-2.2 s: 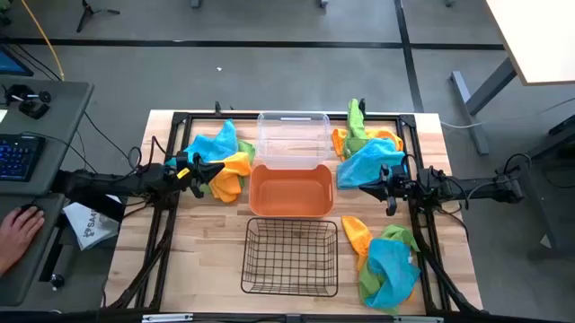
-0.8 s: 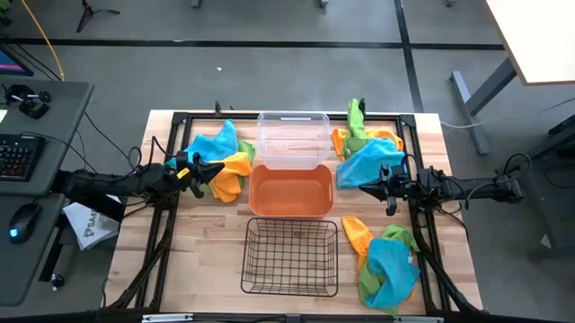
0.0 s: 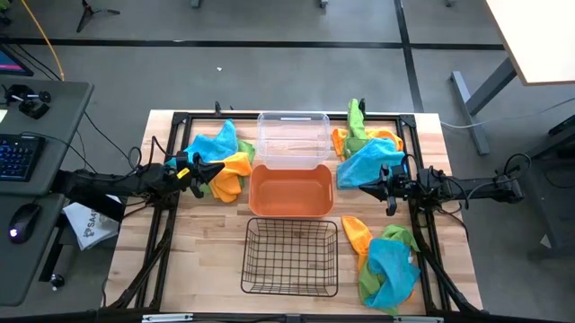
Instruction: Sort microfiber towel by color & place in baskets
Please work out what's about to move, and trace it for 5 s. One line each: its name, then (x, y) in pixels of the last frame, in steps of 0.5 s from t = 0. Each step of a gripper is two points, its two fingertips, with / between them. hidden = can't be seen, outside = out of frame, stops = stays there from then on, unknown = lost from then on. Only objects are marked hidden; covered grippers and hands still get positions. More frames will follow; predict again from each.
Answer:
orange towel: (228, 176) (228, 176) (228, 176) (228, 176) (228, 176) (228, 176) (228, 176) (228, 176) (228, 176) (227, 159) (248, 146)
robot's left gripper: (225, 166)/(225, 166) (225, 166)/(225, 166) (225, 166)/(225, 166) (211, 146)/(211, 146) (211, 137)/(211, 137) (211, 155)/(215, 157) (214, 166)/(223, 170) (210, 161)/(216, 169) (210, 164)/(215, 172) (217, 151)/(217, 151) (274, 83)/(274, 83)

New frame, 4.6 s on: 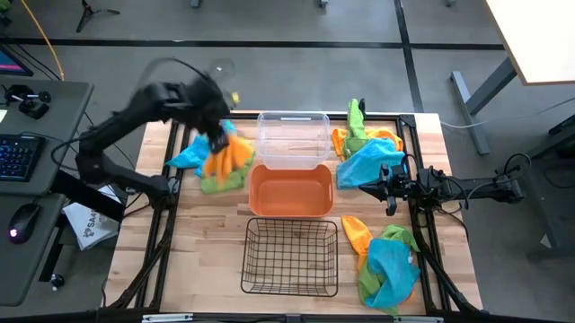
orange towel: (226, 155) (253, 143) (280, 132) (300, 125) (292, 143) stops
robot's left gripper: (227, 132)/(227, 132) (282, 91)/(282, 91) (290, 110)/(290, 110) (285, 126)/(285, 126) (285, 123)/(287, 127) (275, 133)/(272, 142) (248, 130)/(247, 140) (245, 132)/(243, 140) (235, 134)/(233, 142) (235, 134)/(233, 143) (233, 122)/(233, 130)
robot's right gripper: (359, 188)/(359, 188) (359, 188)/(359, 188) (359, 188)/(359, 188) (359, 188)/(359, 188) (359, 188)/(359, 188) (359, 188)/(359, 188) (376, 150)/(376, 150) (352, 158)/(353, 158) (359, 218)/(368, 211) (353, 227)/(363, 219) (354, 208)/(354, 208)

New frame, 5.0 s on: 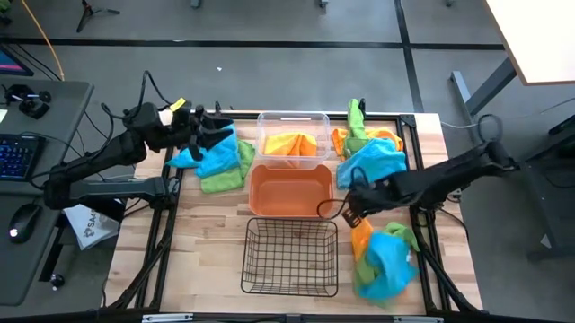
orange towel: (366, 245) (354, 192) (330, 131) (304, 107) (289, 132) (292, 140) stops
blue towel: (388, 266) (368, 224) (362, 222) stops
green towel: (381, 260) (358, 218) (360, 214) stops
robot's left gripper: (233, 122)/(233, 130) (231, 116)/(230, 124) (230, 113)/(230, 121) (229, 115)/(228, 123) (229, 118)/(227, 127) (230, 119)/(229, 129) (237, 121)/(238, 131) (249, 135)/(252, 142) (256, 137)/(260, 144) (256, 137)/(261, 144) (252, 132)/(255, 140)
robot's right gripper: (354, 208)/(354, 208) (369, 173)/(369, 173) (350, 79)/(350, 79) (296, 70)/(296, 70) (301, 124)/(301, 124) (300, 134)/(303, 132) (313, 122)/(328, 119) (369, 121)/(385, 125) (376, 123)/(387, 133) (379, 131)/(387, 137) (382, 107)/(382, 107)

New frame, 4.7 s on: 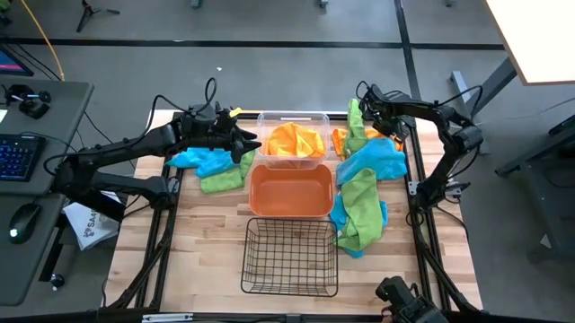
orange towel: (367, 142) (353, 133) (340, 125) (327, 120) (312, 129) (296, 137) stops
blue towel: (370, 164) (373, 153) (375, 142) (378, 133) stops
robot's left gripper: (256, 138)/(260, 144) (245, 123)/(248, 133) (245, 127)/(246, 137) (253, 110)/(253, 119) (238, 96)/(235, 106) (244, 103)/(242, 112) (243, 102)/(241, 111) stops
robot's right gripper: (382, 134)/(382, 134) (384, 88)/(384, 88) (371, 141)/(371, 141) (328, 109)/(328, 109) (294, 113)/(294, 113) (295, 118)/(295, 118) (289, 142)/(289, 142) (283, 146)/(285, 146) (284, 138)/(294, 138) (351, 119)/(366, 118) (362, 120)/(376, 122)

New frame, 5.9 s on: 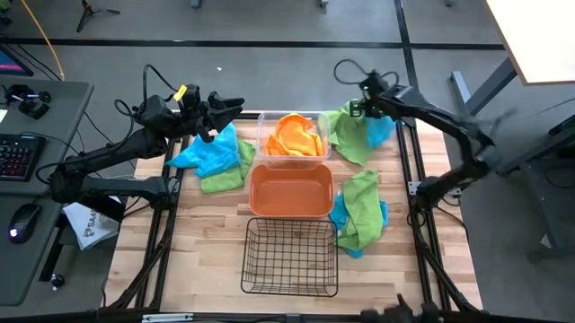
blue towel: (379, 125) (342, 147) (305, 169) (299, 183) (300, 194) stops
robot's left gripper: (244, 101)/(242, 108) (245, 100)/(245, 109) (241, 93)/(243, 101) (241, 94)/(241, 102) (242, 128)/(235, 138) (245, 135)/(238, 144) (252, 149)/(245, 159) (262, 169)/(257, 178) (270, 173)/(268, 183) (249, 150)/(248, 160) (224, 136)/(233, 141)
robot's right gripper: (368, 111)/(369, 111) (337, 124)/(337, 124) (298, 149)/(298, 149) (296, 195)/(296, 195) (295, 181)/(295, 181) (294, 189)/(297, 186) (293, 197)/(302, 189) (296, 196)/(305, 189) (296, 201)/(305, 194) (295, 190)/(306, 187) (282, 174)/(290, 172)

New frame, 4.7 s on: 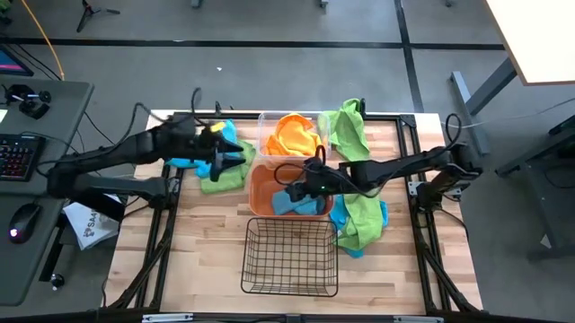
blue towel: (209, 153) (209, 153) (209, 153) (209, 153) (219, 140) (256, 159) (297, 188) (295, 188) (297, 193) stops
robot's left gripper: (242, 150)/(245, 159) (218, 137)/(227, 141) (220, 142)/(229, 145) (227, 144)/(227, 144) (225, 128)/(225, 128) (248, 141)/(248, 141) (294, 150)/(294, 150) (289, 183)/(289, 183) (288, 185)/(288, 185) (278, 179)/(280, 190) (274, 185)/(275, 197)
robot's right gripper: (286, 190)/(296, 188) (287, 166)/(294, 163) (293, 170)/(301, 165) (295, 175)/(303, 168) (293, 154)/(296, 145) (318, 129)/(323, 119) (318, 137)/(324, 127) (325, 139)/(329, 128) (326, 136)/(331, 125) (326, 138)/(331, 127) (335, 158)/(343, 152)

